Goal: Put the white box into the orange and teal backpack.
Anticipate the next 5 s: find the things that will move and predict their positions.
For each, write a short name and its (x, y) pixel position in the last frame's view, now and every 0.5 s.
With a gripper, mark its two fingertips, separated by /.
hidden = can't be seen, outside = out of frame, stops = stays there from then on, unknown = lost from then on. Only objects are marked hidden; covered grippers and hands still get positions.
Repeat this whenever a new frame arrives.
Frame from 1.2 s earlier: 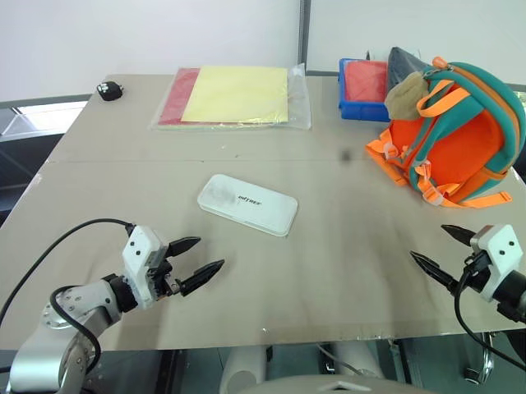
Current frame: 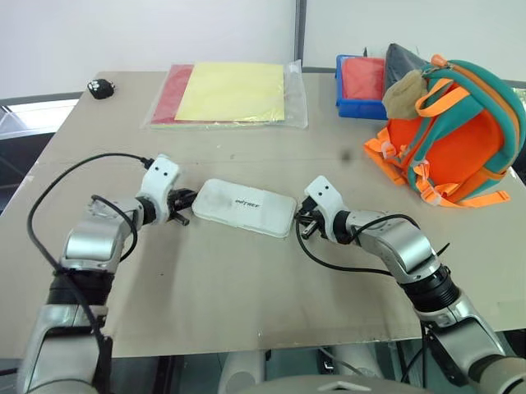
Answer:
white flat box: (244, 208) (269, 220) (262, 220) (250, 216) (260, 208) (261, 187) (264, 173) (236, 160) (212, 145) (194, 138) (232, 157)
orange and teal backpack: (454, 135) (454, 135) (454, 135) (454, 135) (454, 135) (453, 132) (452, 128) (412, 140) (370, 156) (338, 168) (340, 166)
tan plush zipper charm: (406, 97) (406, 97) (406, 97) (406, 97) (406, 97) (407, 90) (408, 80) (377, 112) (349, 154) (329, 188) (334, 187)
left gripper: (200, 195)/(203, 198) (209, 229)/(212, 229) (217, 233)/(221, 229) (241, 221)/(247, 215) (248, 214)/(252, 211) (252, 195)/(256, 192) (256, 182)/(260, 179) (227, 175)/(231, 170) (200, 168)/(205, 161) (181, 165)/(186, 158) (221, 177)/(226, 176)
right gripper: (296, 213)/(293, 216) (326, 214)/(323, 217) (318, 208)/(316, 212) (316, 203)/(310, 210) (360, 188)/(344, 204) (405, 138)/(384, 152) (421, 102)/(410, 109) (389, 124)/(385, 127) (366, 149)/(364, 153) (350, 169)/(348, 173) (353, 167)/(351, 171)

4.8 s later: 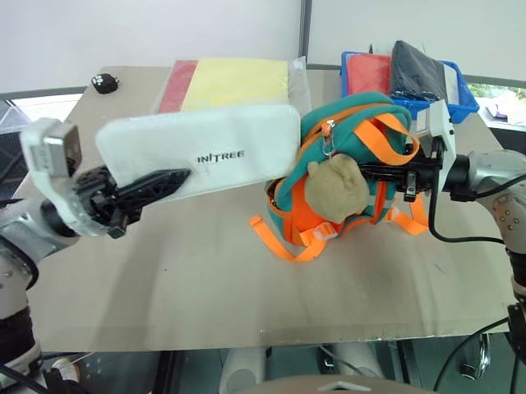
white flat box: (201, 152) (279, 164) hidden hidden hidden hidden hidden hidden hidden hidden hidden
orange and teal backpack: (339, 167) (340, 164) (334, 163) (333, 160) (338, 157) (319, 145) (325, 142) (328, 141) (324, 138) (313, 139) (325, 130)
tan plush zipper charm: (336, 188) (330, 186) (323, 164) (311, 159) (319, 152) (259, 162) (262, 137) (266, 139) (264, 159) (247, 192) (247, 203)
left gripper: (187, 176)/(192, 170) (271, 178)/(275, 186) (316, 154)/(319, 163) (275, 178)/(281, 172) (312, 152)/(317, 143) (251, 162)/(254, 156) (250, 137)/(252, 131) (253, 138)/(256, 132) (251, 159)/(254, 153) (238, 194)/(240, 188) (241, 204)/(244, 199)
right gripper: (354, 167)/(353, 172) (351, 167)/(349, 171) (345, 168)/(344, 172) (337, 154)/(335, 158) (348, 150)/(345, 154) (351, 122)/(349, 126) (357, 117)/(355, 121) (358, 119)/(355, 123) (356, 119)/(353, 123) (344, 114)/(342, 118) (364, 93)/(362, 97)

